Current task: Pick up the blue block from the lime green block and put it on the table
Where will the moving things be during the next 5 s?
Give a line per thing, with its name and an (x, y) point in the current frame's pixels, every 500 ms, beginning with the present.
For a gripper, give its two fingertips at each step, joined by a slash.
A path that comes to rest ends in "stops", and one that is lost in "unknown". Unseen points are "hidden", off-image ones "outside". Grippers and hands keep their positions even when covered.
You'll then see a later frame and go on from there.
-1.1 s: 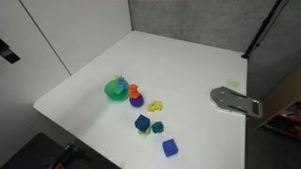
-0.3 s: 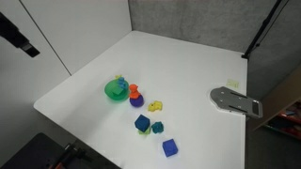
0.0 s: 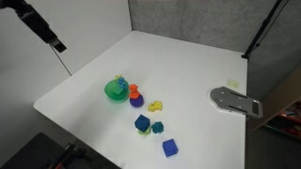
gripper: (63, 52)/(53, 39) (101, 59)/(94, 47) (123, 74)/(113, 63) (142, 86)/(129, 76) (147, 104)/(135, 92) (150, 111)/(138, 99) (148, 114)/(136, 101) (150, 120)/(137, 109) (150, 126)/(136, 116) (146, 128)/(136, 121) (149, 124)/(142, 118)

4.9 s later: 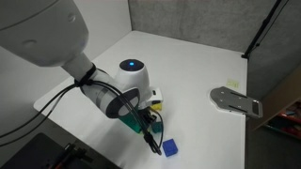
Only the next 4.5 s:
dark blue block: (143, 122) (154, 116) (166, 112) (172, 113) stops
gripper: (148, 125)/(140, 119) (160, 117)/(152, 111) (170, 113)/(163, 107) (176, 116)/(169, 109) (179, 117)/(169, 105) (171, 114)/(161, 103) (162, 108)/(150, 97) (149, 104)/(135, 93) (133, 94)/(116, 82) (124, 79)/(105, 67)

